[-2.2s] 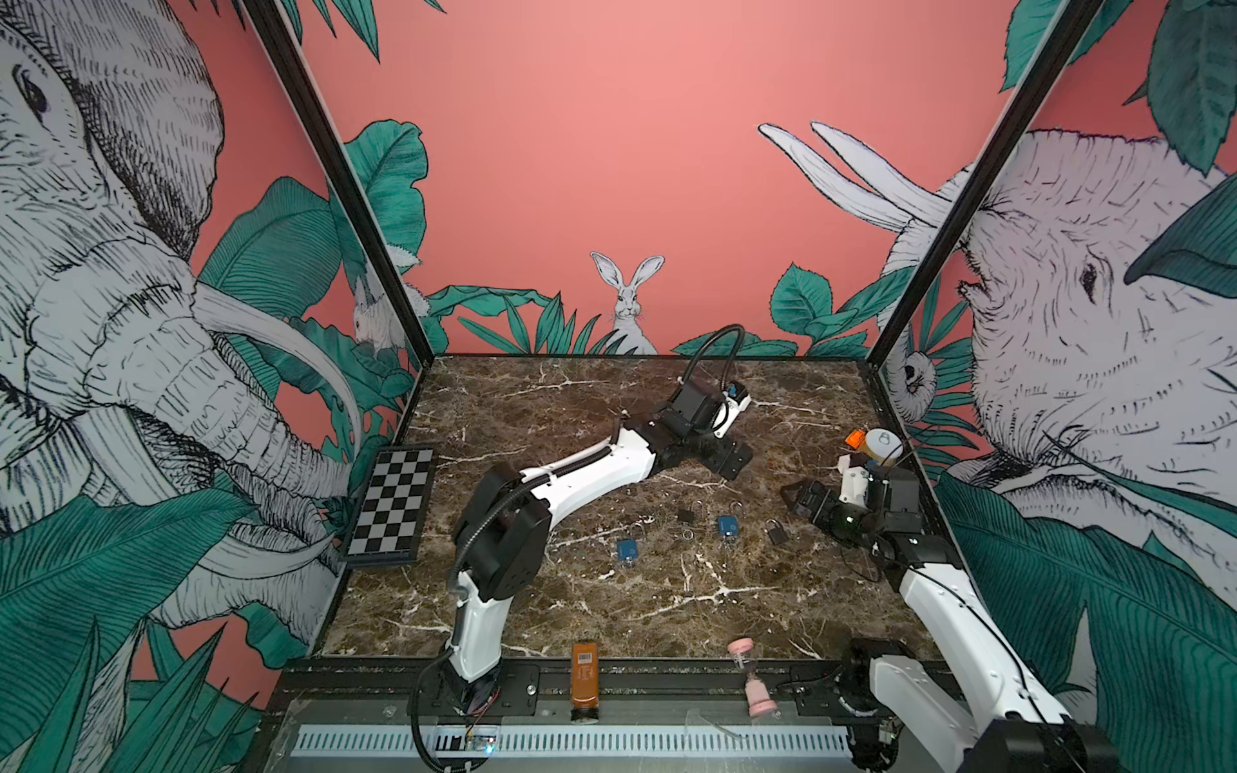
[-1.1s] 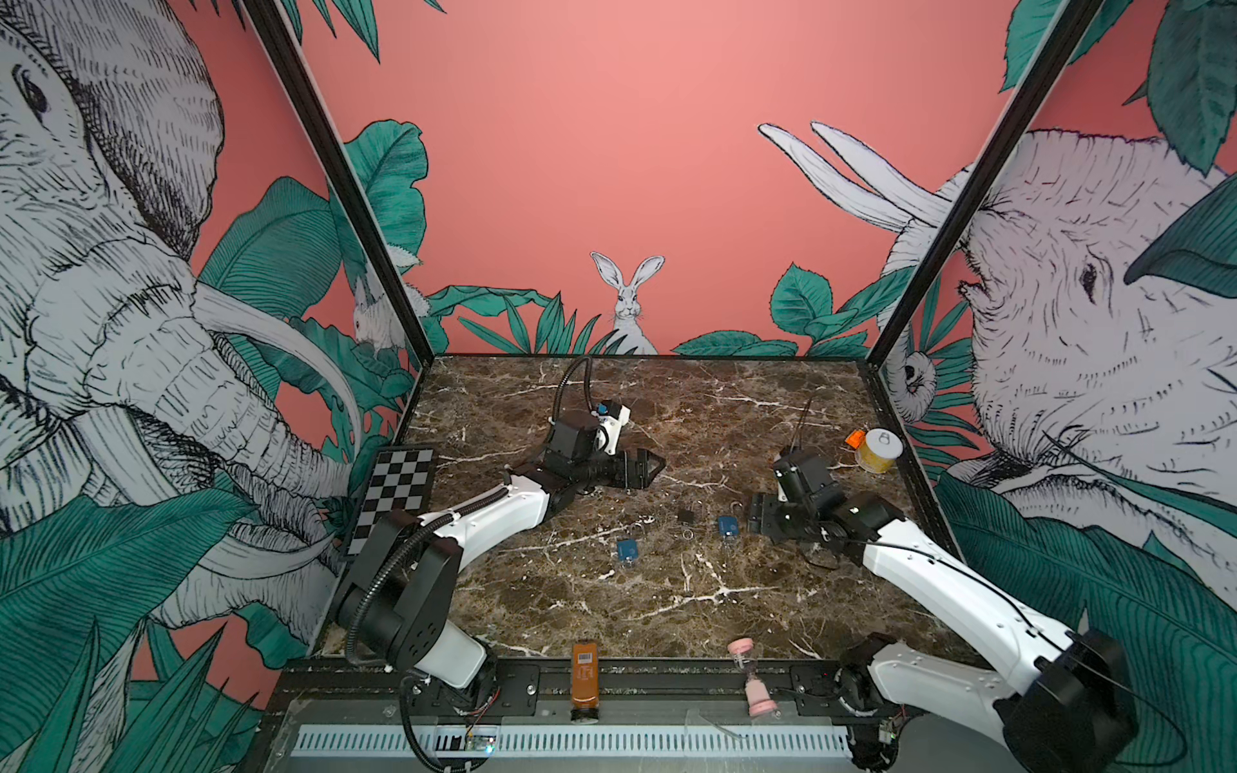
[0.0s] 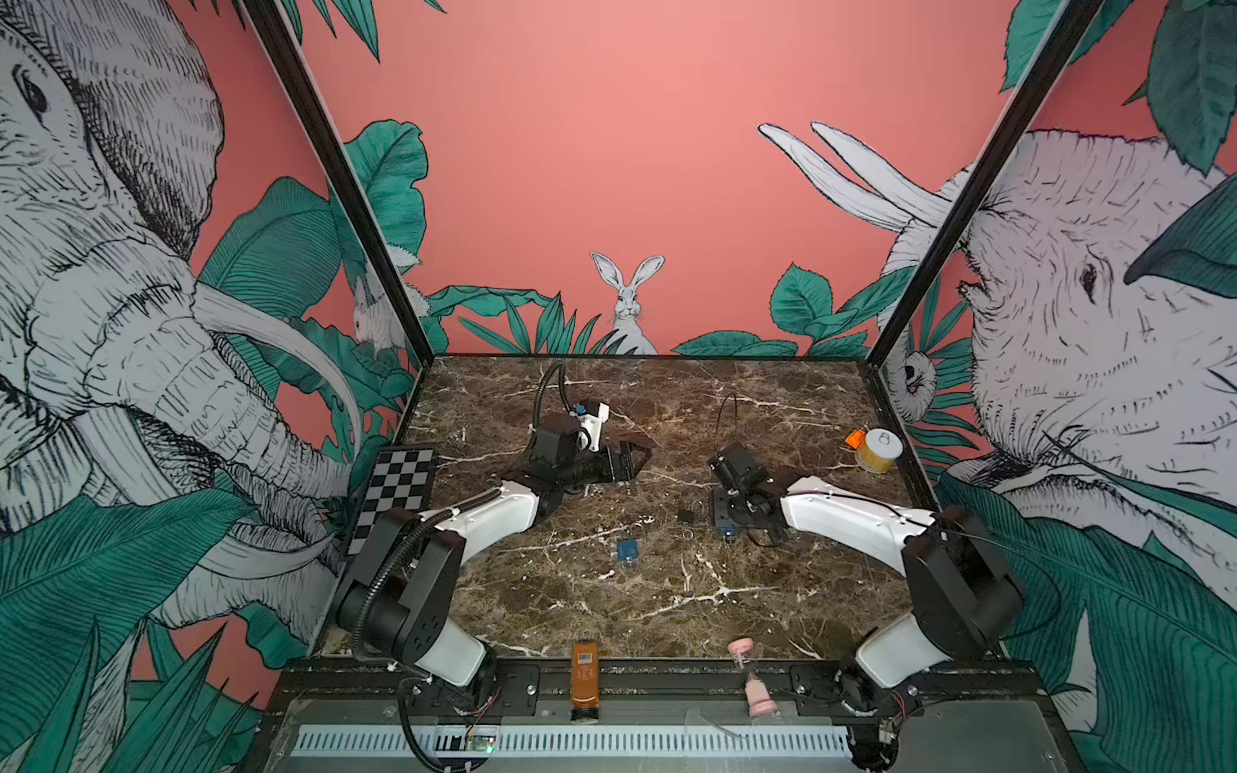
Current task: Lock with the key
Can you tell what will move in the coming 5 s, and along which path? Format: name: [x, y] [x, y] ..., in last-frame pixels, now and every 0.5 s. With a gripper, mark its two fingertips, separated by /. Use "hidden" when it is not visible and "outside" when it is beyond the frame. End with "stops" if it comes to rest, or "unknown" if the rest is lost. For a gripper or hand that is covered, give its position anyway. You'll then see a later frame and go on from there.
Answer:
robot's left gripper: [621, 458]/[650, 454] [624, 465]/[652, 460] [625, 465]/[653, 460] [626, 465]/[653, 461] [626, 465]/[653, 461] [629, 464]/[654, 461] [654, 478]/[677, 475] [675, 490]/[692, 486] [686, 495]/[695, 492] [694, 493]/[696, 492] [696, 490]/[697, 489]
robot's right gripper: [712, 511]/[743, 513] [708, 521]/[736, 522] [711, 522]/[733, 523] [712, 525]/[734, 526] [716, 527]/[733, 528] [714, 528]/[729, 528] [690, 518]/[703, 513] [681, 516]/[694, 509] [676, 514]/[689, 507] stops

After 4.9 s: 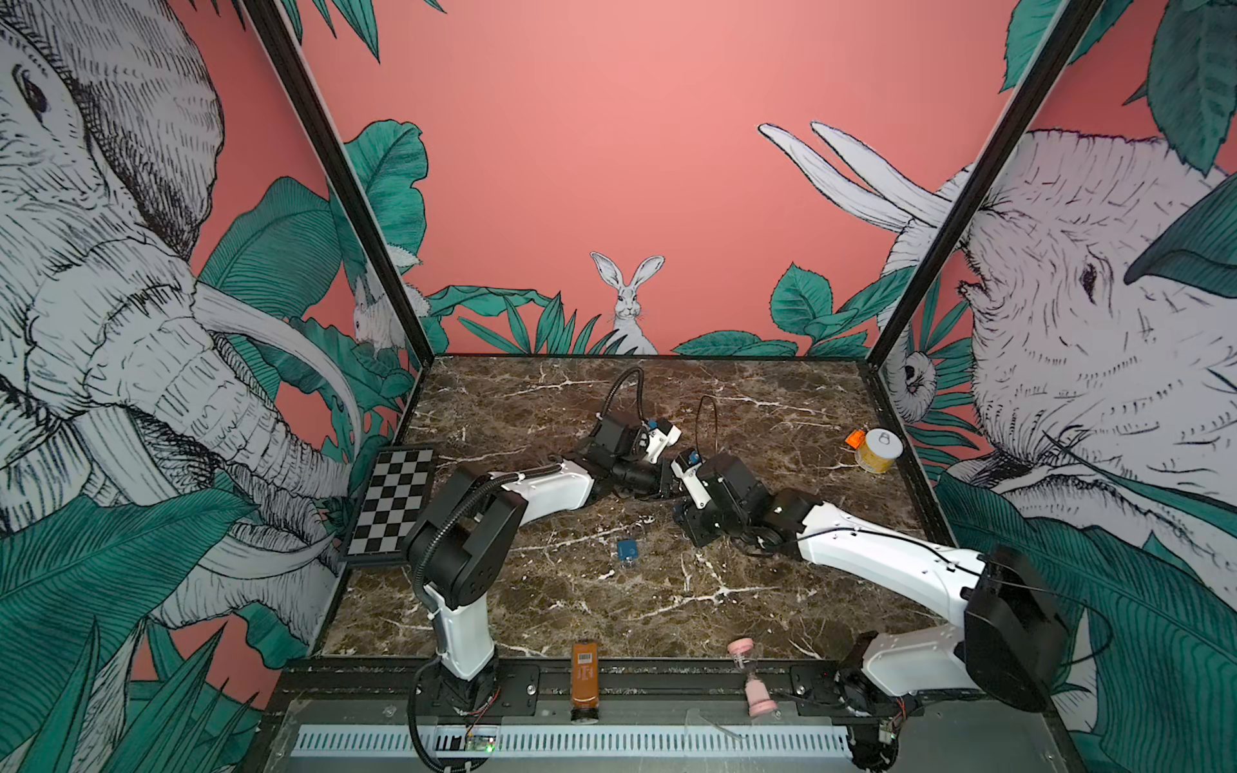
blue padlock: hidden [688, 464] [680, 396] [686, 404] [688, 398] [687, 399] [697, 409] [706, 449] [707, 474] stops
small silver key: hidden [702, 477] [700, 404] [705, 412] [707, 404] [706, 405] [716, 414] [728, 453] [730, 478] stops
robot's left gripper: [696, 491]/[697, 491] [692, 442]/[693, 441] [675, 373]/[675, 371] [682, 381]/[682, 379] [686, 378]/[686, 376] [688, 377]/[688, 375] [672, 383]/[682, 360] [632, 382]/[658, 387] [654, 409]/[673, 421] [687, 434]/[699, 447] [693, 442]/[701, 450]
robot's right gripper: [674, 516]/[687, 509] [704, 453]/[732, 443] [714, 431]/[733, 416] [703, 410]/[715, 397] [692, 406]/[699, 398] [690, 403]/[694, 400] [698, 405]/[701, 404] [711, 450]/[713, 452] [711, 476]/[713, 478] stops

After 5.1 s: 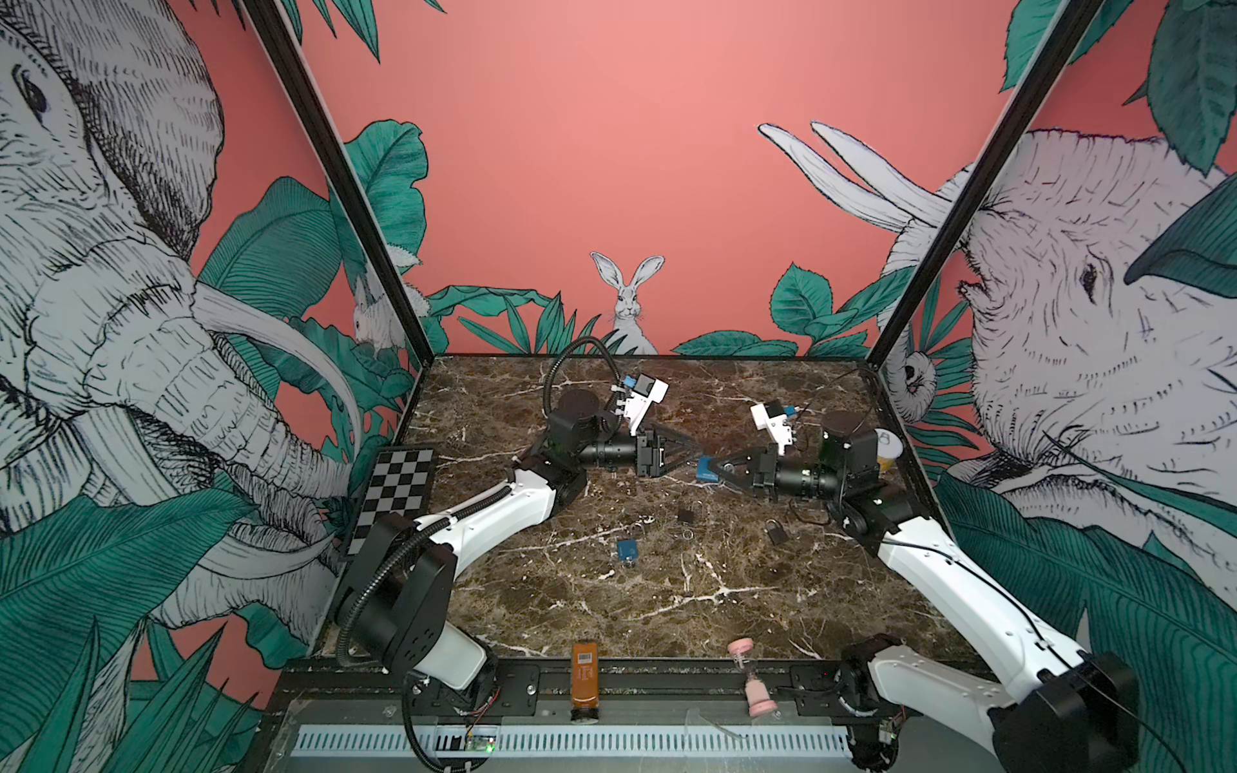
blue padlock: [703, 470] [705, 464] [709, 455] [709, 453] [710, 453] [713, 455] [715, 455] [715, 450] [711, 445] [716, 446] [731, 453]
small silver key: [727, 472] [731, 464] [735, 456] [736, 454] [737, 455] [740, 457] [742, 457] [741, 453] [736, 446] [741, 447] [754, 455]
robot's right gripper: [709, 466]/[710, 468] [713, 461]/[713, 463] [718, 451]/[719, 452] [718, 450]/[719, 452] [720, 452]/[721, 453] [722, 456]/[723, 456] [724, 453]/[725, 453] [722, 449]/[723, 449] [716, 443]/[717, 443] [709, 442]/[710, 442] [742, 452]/[743, 453]

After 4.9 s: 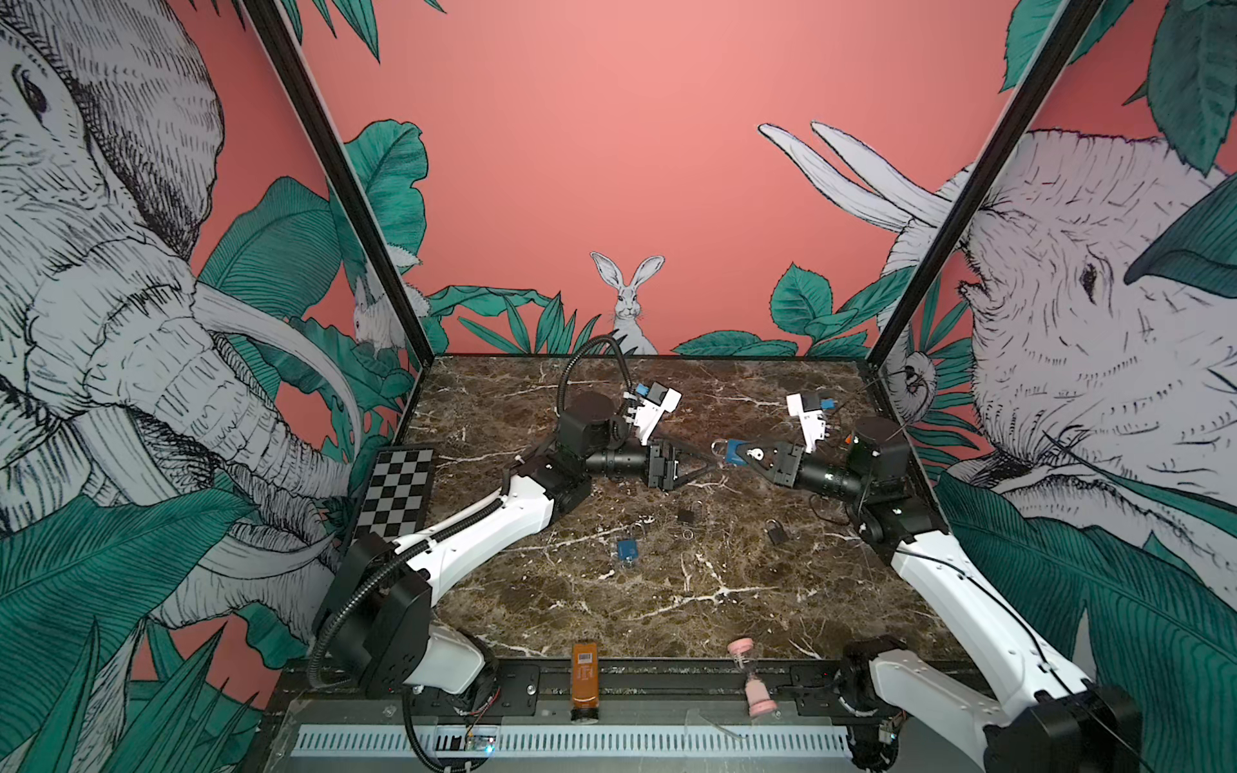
blue padlock: [731, 452] [735, 460] [735, 456] [735, 457] [735, 458] [733, 457] [732, 457] [729, 455] [720, 450] [721, 456] [731, 492]
small silver key: [754, 454] [758, 464] [758, 460] [757, 461] [756, 462] [754, 461] [752, 459] [750, 458] [753, 458] [769, 475] hidden
robot's left gripper: [696, 451]/[712, 461] [693, 441]/[702, 446] [720, 454]/[722, 456] [730, 456]/[731, 459] [735, 461]/[735, 462] [735, 459]/[736, 460] [730, 457]/[730, 458] [730, 458]/[730, 458] [724, 455]/[724, 455] [717, 454]/[720, 455] [725, 513]/[728, 515]
robot's right gripper: [737, 450]/[738, 451] [741, 459]/[742, 460] [741, 455]/[742, 455] [740, 456]/[740, 455] [738, 459]/[738, 458] [739, 459]/[740, 457] [748, 458]/[749, 456] [747, 461]/[747, 461] [750, 463]/[750, 463] [766, 473]/[766, 473] [768, 531]/[768, 531]

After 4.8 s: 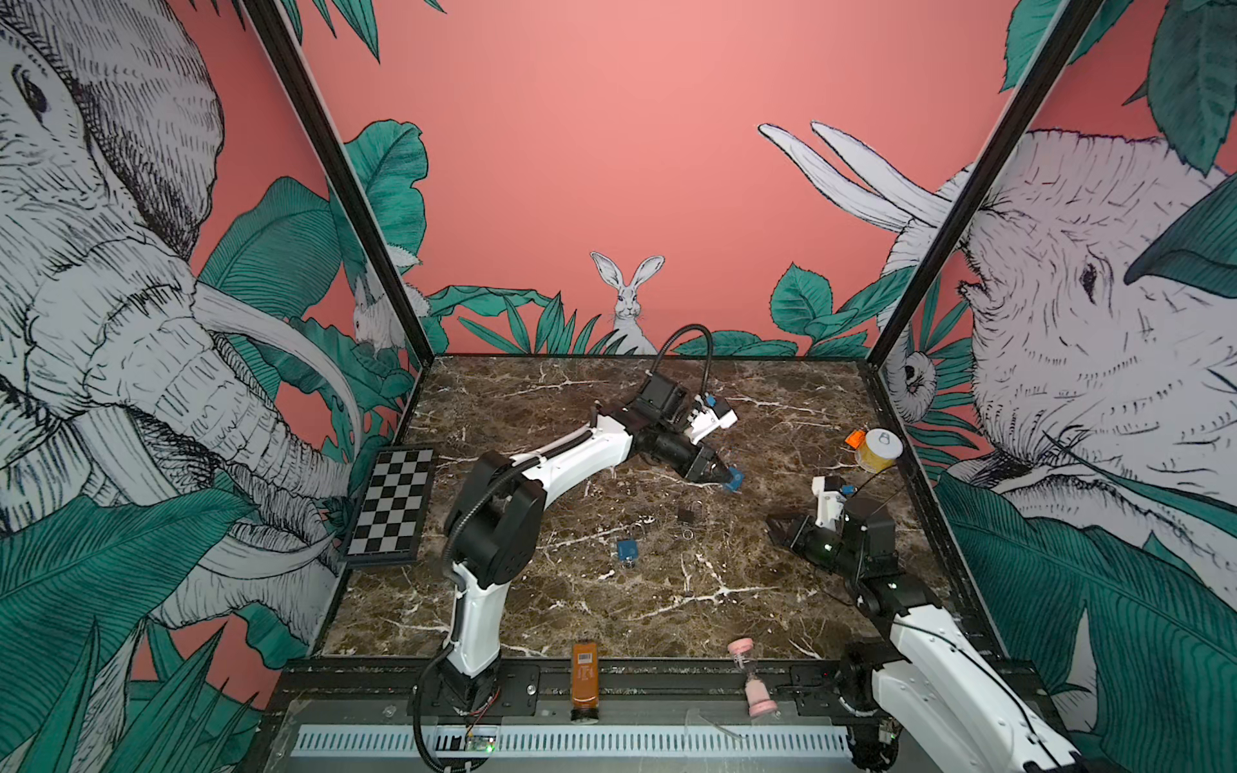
blue padlock: [731, 479] [732, 512] [732, 535] stops
robot's left gripper: [729, 477]/[731, 479] [727, 521]/[729, 523] [734, 536]/[736, 538] [734, 535]/[737, 538] [735, 530]/[741, 535] [736, 521]/[746, 530] [724, 497]/[737, 509] [692, 442]/[723, 463] [630, 452]/[667, 461] [613, 449]/[646, 453] [590, 458]/[624, 458]
robot's right gripper: [767, 517]/[767, 517] [764, 539]/[764, 539] [758, 532]/[758, 532] [745, 524]/[745, 524] [751, 520]/[757, 525] [752, 523]/[759, 528] [747, 508]/[754, 512] [740, 492]/[747, 496] [705, 488]/[725, 493] [703, 490]/[735, 510] [665, 486]/[692, 488]

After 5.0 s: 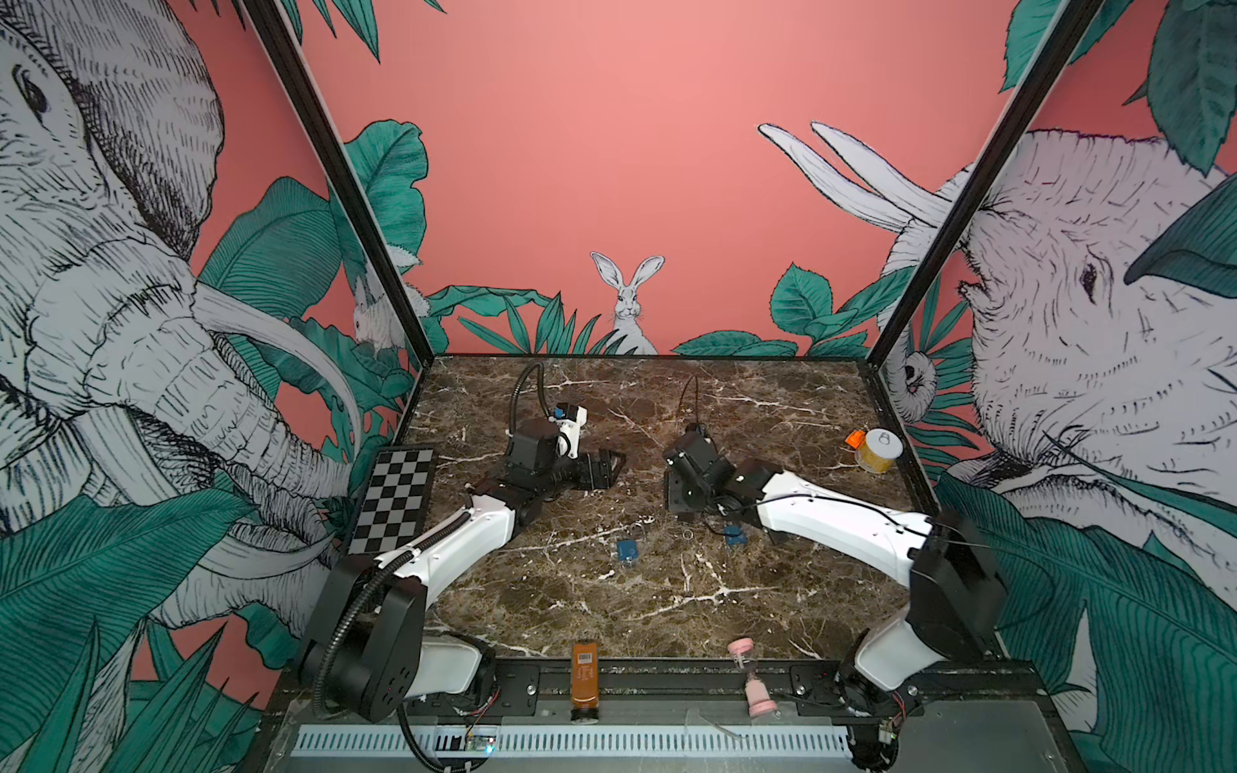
robot's left gripper: [590, 458]/[624, 458] [585, 463]/[619, 462] [588, 468]/[621, 467] [587, 468]/[620, 467] [588, 469]/[620, 468] [592, 474]/[622, 472] [594, 474]/[623, 471] [606, 474]/[628, 468] [641, 483]/[656, 477] [657, 476]/[665, 473] [664, 482]/[668, 480]
robot's right gripper: [665, 486]/[692, 488] [678, 509]/[700, 511] [673, 514]/[696, 517] [674, 516]/[694, 519] [678, 515]/[696, 518] [680, 516]/[695, 517] [682, 517]/[695, 516] [667, 503]/[677, 498] [653, 501]/[662, 495] stops

